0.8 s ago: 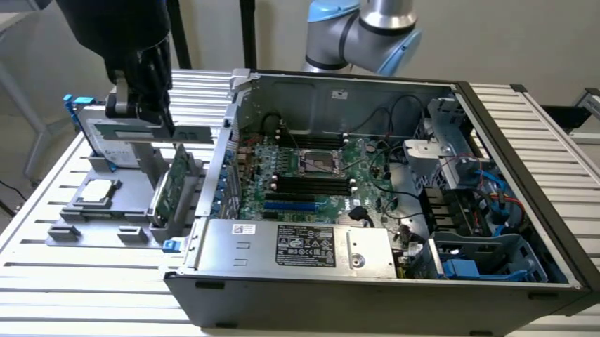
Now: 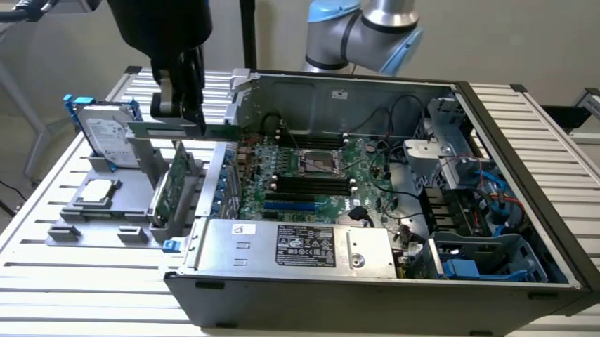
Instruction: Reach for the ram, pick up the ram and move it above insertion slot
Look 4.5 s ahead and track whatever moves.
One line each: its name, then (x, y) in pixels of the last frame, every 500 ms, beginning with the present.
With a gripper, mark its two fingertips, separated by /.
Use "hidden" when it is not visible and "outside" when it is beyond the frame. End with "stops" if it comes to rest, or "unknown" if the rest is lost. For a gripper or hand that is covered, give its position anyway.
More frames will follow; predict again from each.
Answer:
green RAM stick: (185, 131) (205, 131) (224, 130) (244, 129) (263, 127) (279, 124) (289, 120) (298, 113) (306, 108) (311, 103)
gripper: (208, 131)/(208, 133) (227, 130)/(227, 132) (247, 130)/(247, 132) (266, 129)/(266, 131) (284, 128)/(284, 130) (299, 125)/(300, 127) (309, 120)/(309, 122) (317, 114)/(317, 116) (323, 109)/(324, 110) (328, 103)/(329, 105)

